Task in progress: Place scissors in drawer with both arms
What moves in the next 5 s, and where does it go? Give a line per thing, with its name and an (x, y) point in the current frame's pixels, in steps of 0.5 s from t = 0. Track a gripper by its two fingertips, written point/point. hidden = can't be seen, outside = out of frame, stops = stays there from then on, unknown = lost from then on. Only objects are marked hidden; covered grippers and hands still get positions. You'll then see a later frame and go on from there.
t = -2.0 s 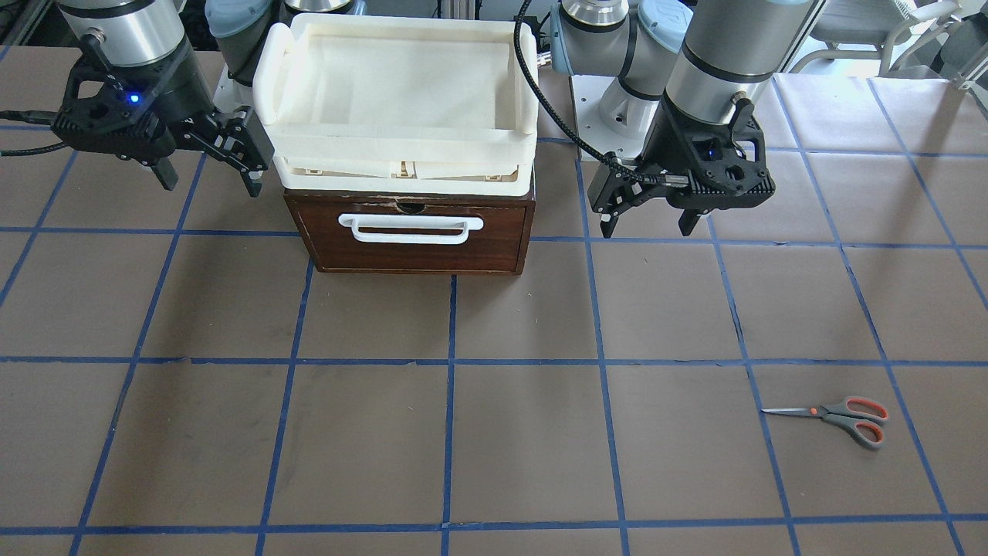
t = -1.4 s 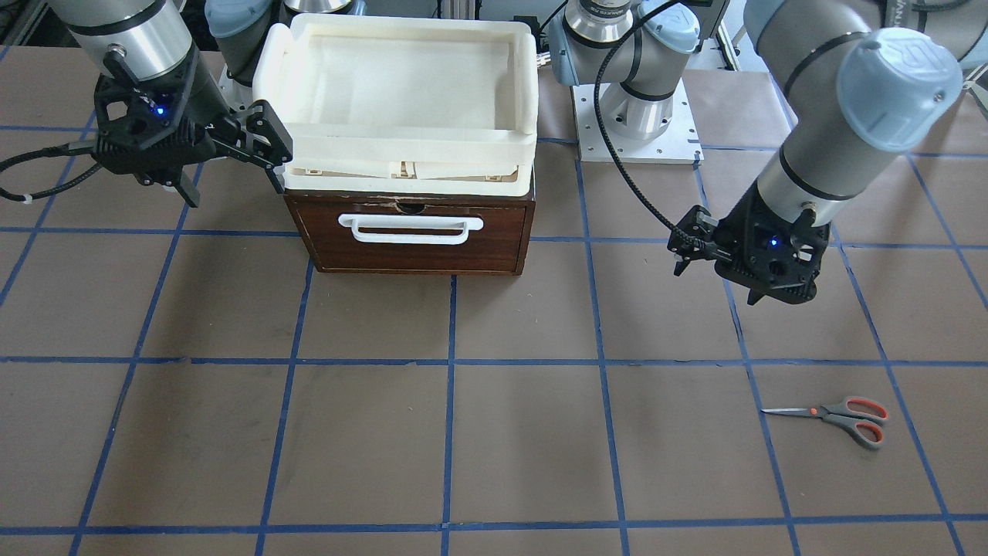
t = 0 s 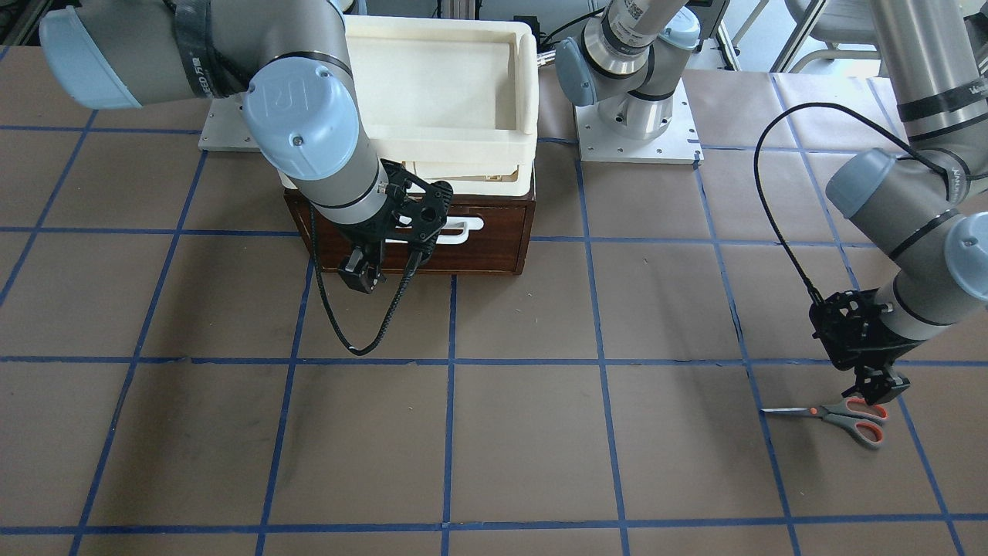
grey and orange scissors: (840, 419) (840, 419) (840, 419) (840, 419) (840, 419) (841, 418) (843, 416) (845, 413) (846, 411) (822, 399) (795, 387)
robot's left gripper: (842, 393)/(814, 339) (854, 423)/(835, 371) (842, 435)/(827, 386) (849, 437)/(831, 392) (844, 436)/(826, 395) (836, 434)/(821, 396) (830, 424)/(823, 404) (836, 423)/(829, 403) (839, 418)/(831, 399) (807, 413)/(800, 394) (782, 393)/(773, 373)
robot's right gripper: (400, 211)/(376, 271) (401, 220)/(391, 282) (397, 217)/(396, 278) (399, 224)/(400, 283) (405, 232)/(406, 289) (406, 228)/(408, 283) (404, 225)/(406, 276) (405, 232)/(407, 276) (405, 242)/(407, 276) (406, 261)/(408, 293) (406, 282)/(408, 315)

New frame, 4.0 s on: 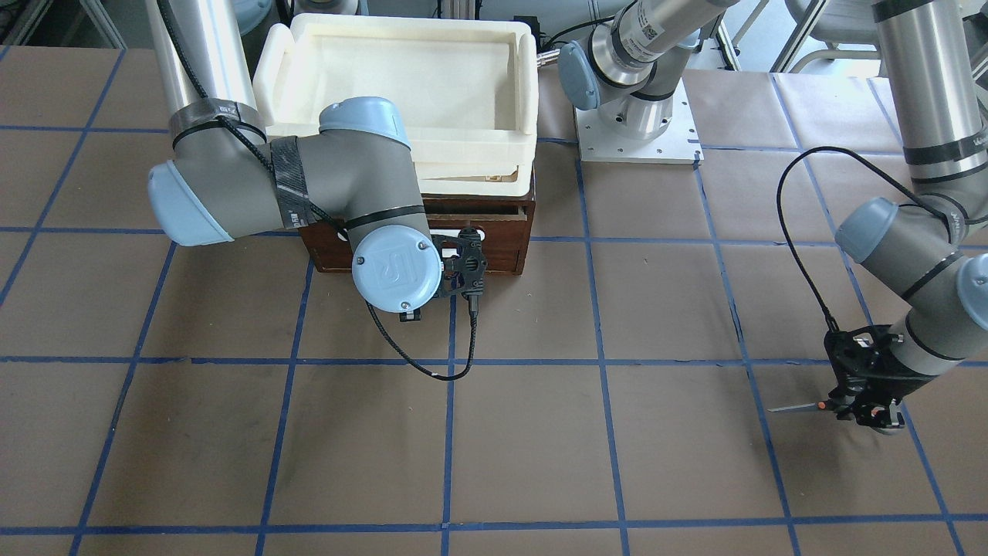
grey and orange scissors: (846, 411) (819, 398) (793, 386) (779, 376) (763, 367) (735, 357) (708, 347) (664, 331) (585, 302) (505, 273) (470, 267)
wooden drawer with white handle: (411, 221) (411, 229) (411, 237) (411, 250) (411, 263) (411, 267) stops
robot's left gripper: (838, 418)/(830, 399) (804, 412)/(796, 393) (780, 392)/(771, 372) (757, 390)/(746, 369) (757, 376)/(745, 355) (734, 366)/(721, 345) (701, 355)/(688, 334) (673, 343)/(660, 322) (616, 326)/(604, 305) (496, 283)/(490, 263) (450, 269)/(447, 249)
robot's right gripper: (405, 243)/(407, 277) (406, 263)/(408, 295) (406, 285)/(408, 318) (404, 311)/(406, 345) (404, 337)/(406, 370) (404, 352)/(407, 385) (405, 357)/(408, 392) (397, 344)/(399, 400) (334, 309)/(323, 384) (276, 226)/(221, 286) (277, 192)/(194, 213)

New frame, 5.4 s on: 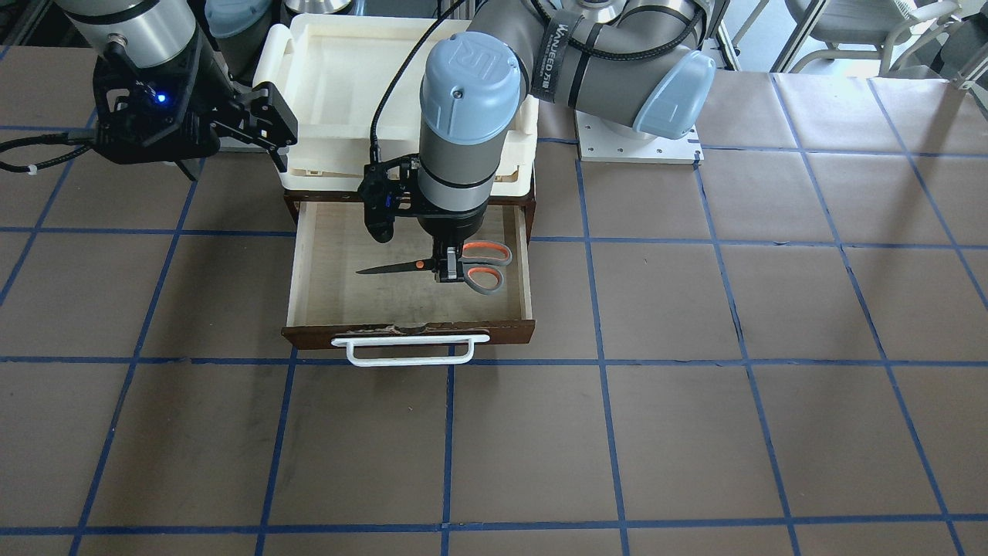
grey and orange scissors: (451, 267) (442, 272) (434, 276) stops
robot's left gripper: (442, 275)/(440, 254) (425, 276)/(424, 256) (421, 287)/(421, 267) (423, 284)/(422, 265) (422, 294)/(421, 257) (423, 285)/(421, 230) (488, 263)/(473, 204) (664, 273)/(606, 224) (766, 263)/(694, 247) (786, 252)/(713, 251) (797, 253)/(722, 255)
robot's right gripper: (281, 166)/(200, 172) (280, 157)/(198, 161) (280, 155)/(197, 159) (279, 155)/(197, 160) (278, 154)/(195, 159) (278, 153)/(194, 158) (277, 157)/(194, 161) (265, 168)/(179, 169) stops

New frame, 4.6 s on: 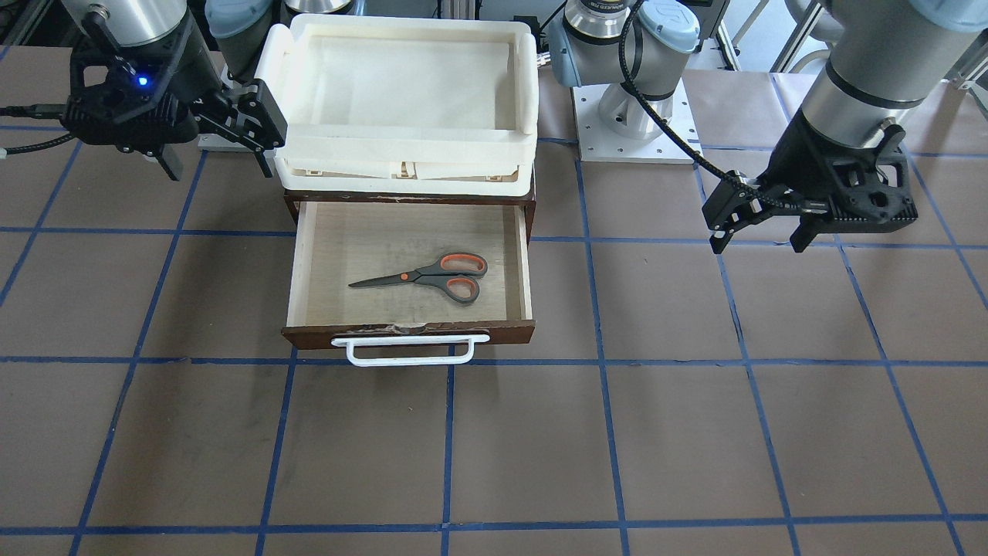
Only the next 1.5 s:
robot's left gripper: (789, 249)/(715, 250) (797, 253)/(722, 255) (768, 245)/(694, 246) (701, 197)/(624, 194)

